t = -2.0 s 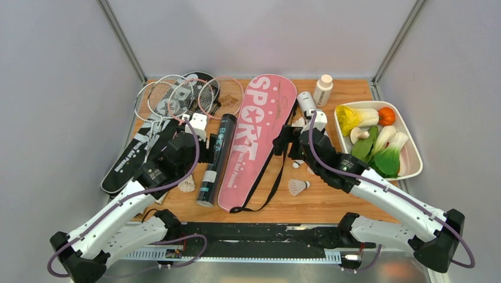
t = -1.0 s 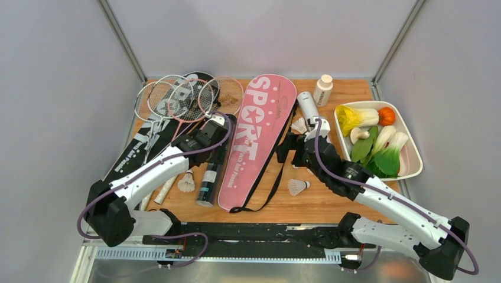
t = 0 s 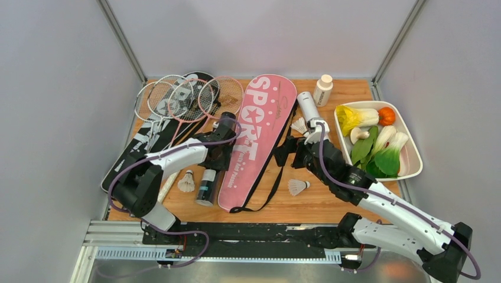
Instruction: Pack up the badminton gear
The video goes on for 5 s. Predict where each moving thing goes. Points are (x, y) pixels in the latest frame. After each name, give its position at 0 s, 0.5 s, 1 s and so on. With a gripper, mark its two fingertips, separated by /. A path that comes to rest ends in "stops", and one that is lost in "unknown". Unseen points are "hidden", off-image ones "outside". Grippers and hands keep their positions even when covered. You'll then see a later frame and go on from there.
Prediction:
black shuttlecock tube: (217, 159) (224, 143) (227, 158) (228, 159) (228, 156) (227, 153) (227, 149) (213, 141) (199, 133) (191, 131) (189, 131)
translucent tube lid: (229, 114) (246, 89) (259, 110) (266, 120) (269, 117) (272, 111) (275, 104) hidden hidden (259, 151) (259, 153)
robot's left gripper: (208, 166)/(223, 169) (215, 153)/(230, 158) (219, 165)/(229, 177) (219, 166)/(227, 181) (217, 157)/(226, 172) (215, 151)/(226, 167) (214, 151)/(224, 167) (209, 154)/(220, 169) (185, 139)/(203, 145) (183, 141)/(200, 147) (181, 141)/(199, 147)
robot's right gripper: (273, 151)/(294, 148) (263, 121)/(280, 116) (260, 115)/(271, 108) (257, 123)/(259, 121) (262, 116)/(262, 116) (271, 112)/(271, 112) (276, 109)/(276, 109) (291, 96)/(291, 96) (271, 128)/(271, 128) (253, 149)/(255, 148) (261, 120)/(269, 115)

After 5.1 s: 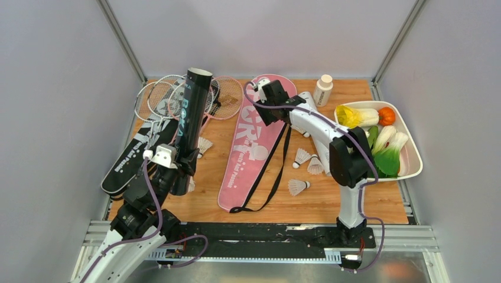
black shuttlecock tube: (189, 131) (189, 132) (189, 132) (193, 133) (203, 137) (228, 150) (232, 153) (232, 153) (224, 145) (214, 135) (195, 129)
white shuttlecock: (300, 127) (301, 127) (301, 127) (301, 124) (302, 111) (301, 80) (285, 108) (276, 118) (259, 105) (241, 86) (211, 76)
robot's left gripper: (181, 141)/(199, 147) (181, 141)/(199, 148) (182, 141)/(199, 148) (182, 141)/(200, 148) (194, 145)/(210, 154) (216, 154)/(226, 169) (220, 155)/(230, 172) (221, 155)/(230, 171) (222, 156)/(231, 172) (205, 144)/(220, 155) (174, 133)/(193, 141)
robot's right gripper: (267, 120)/(278, 113) (281, 126)/(290, 117) (290, 130)/(298, 122) (297, 129)/(297, 128) (293, 109)/(293, 109) (303, 74)/(303, 74) (288, 106)/(288, 106) (276, 122)/(276, 122) (265, 125)/(268, 121) (274, 119)/(283, 108) (238, 135)/(249, 128)

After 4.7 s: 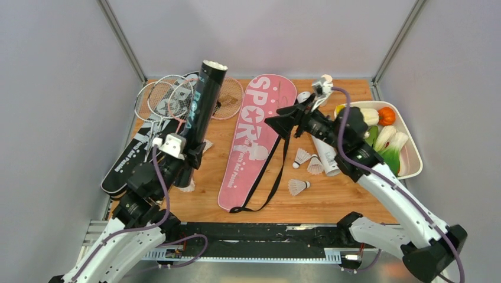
black shuttlecock tube: (198, 124) (193, 134) (201, 146) (201, 146) (201, 146) (207, 151) (213, 156) (219, 162) stops
white shuttlecock: (214, 67) (208, 84) (222, 101) (222, 101) (223, 101) (237, 114) (251, 127) (265, 141) hidden hidden hidden
white shuttlecock: (204, 146) (204, 146) hidden hidden hidden hidden hidden (286, 125) (274, 139) hidden hidden
robot's left gripper: (188, 133)/(206, 142) (170, 139)/(189, 148) (191, 153)/(206, 165) (191, 153)/(206, 165) (191, 153)/(206, 165) (195, 155)/(209, 169) (203, 160)/(213, 176) (203, 161)/(213, 177) (206, 162)/(215, 180) stops
robot's right gripper: (265, 120)/(276, 111) (220, 142)/(229, 136) (206, 142)/(214, 135) (204, 147)/(207, 144) (219, 137)/(219, 137) (271, 96)/(271, 96) (282, 111)/(282, 111) (288, 131)/(289, 131) (275, 149)/(275, 149) (258, 156)/(258, 156) (254, 157)/(255, 153)

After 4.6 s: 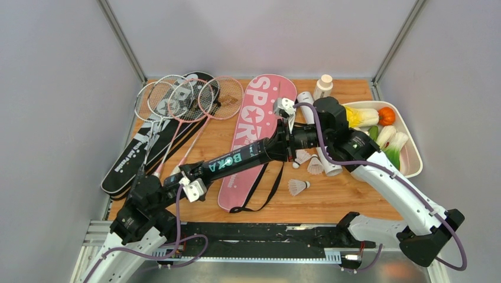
black shuttlecock tube: (220, 166) (219, 163) (219, 161) (217, 159) (217, 161) (217, 160) (211, 150) (162, 116) (139, 119) (139, 123) (142, 126)
white shuttlecock: hidden hidden hidden (261, 136) hidden (260, 138) (246, 122) (164, 53) (126, 56) (129, 61) (135, 66)
robot's left gripper: (206, 163)/(214, 180) (206, 163)/(215, 181) (205, 159)/(215, 175) (205, 159)/(215, 175) (205, 160)/(215, 176) (205, 159)/(216, 175) (200, 155)/(212, 170) (155, 127)/(176, 134) (140, 133)/(163, 139) (138, 137)/(161, 143) (139, 138)/(161, 145)
robot's right gripper: (257, 156)/(257, 155) (254, 156)/(256, 149) (263, 145)/(267, 134) (259, 138)/(259, 138) (252, 142)/(252, 142) (259, 140)/(264, 132) (272, 130)/(279, 121) (243, 144)/(253, 137) (195, 175)/(206, 167) (187, 190)/(197, 182) (192, 182)/(193, 182)

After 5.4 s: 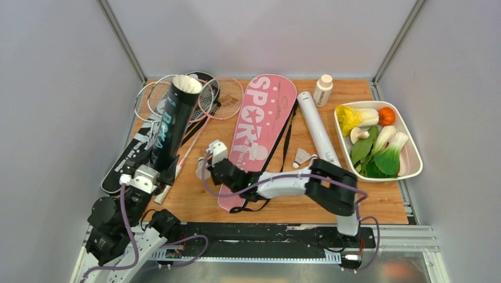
black shuttlecock tube: (171, 131) (206, 154) (212, 160) (218, 167) (222, 171) (223, 172) (224, 174) (225, 174) (224, 172) (225, 168) (225, 166)
white shuttlecock: (186, 86) (249, 129) (260, 143) (269, 157) (276, 166) hidden hidden hidden hidden hidden hidden
white shuttlecock: (203, 168) (263, 125) (274, 142) (284, 158) (290, 170) (288, 173) (286, 175) (284, 175) (282, 171) (280, 163) (282, 159)
robot's left gripper: (160, 143)/(180, 153) (191, 153)/(204, 168) (204, 157)/(213, 172) (206, 160)/(213, 176) (208, 162)/(215, 178) (211, 163)/(217, 180) (213, 164)/(218, 181) (213, 162)/(219, 179) (213, 161)/(219, 178) stops
robot's right gripper: (211, 167)/(211, 167) (269, 127)/(269, 127) (296, 132)/(296, 132) (302, 164)/(302, 164) (294, 169)/(294, 169) (287, 176)/(287, 176) (283, 174)/(284, 170) (287, 168)/(290, 162) (286, 159)/(286, 159) (280, 152)/(280, 152) (283, 143)/(290, 139)

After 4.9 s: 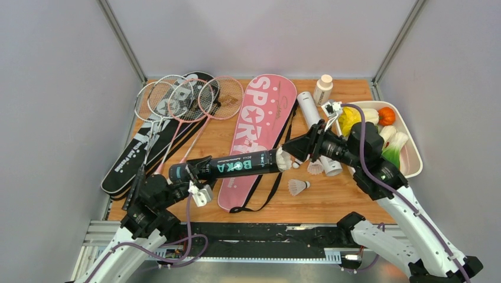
black shuttlecock tube: (225, 167) (224, 164) (224, 160) (223, 156) (223, 155) (226, 159) (226, 159) (227, 159) (227, 159) stops
white shuttlecock: (282, 159) (281, 155) (280, 150) (278, 145) (278, 145) (283, 152) (284, 153) (282, 153) (280, 153) hidden hidden
robot's left gripper: (213, 158)/(220, 175) (212, 156)/(220, 173) (211, 154)/(219, 171) (212, 151)/(220, 167) (210, 149)/(218, 165) (214, 151)/(221, 168) stops
robot's right gripper: (281, 146)/(287, 142) (292, 146)/(299, 142) (287, 153)/(294, 149) (283, 147)/(283, 147) (280, 147)/(281, 147) (279, 147)/(284, 145) (286, 146)/(290, 143) (287, 147)/(288, 146) (283, 146)/(283, 146) (276, 146)/(276, 146) (273, 148)/(277, 145)

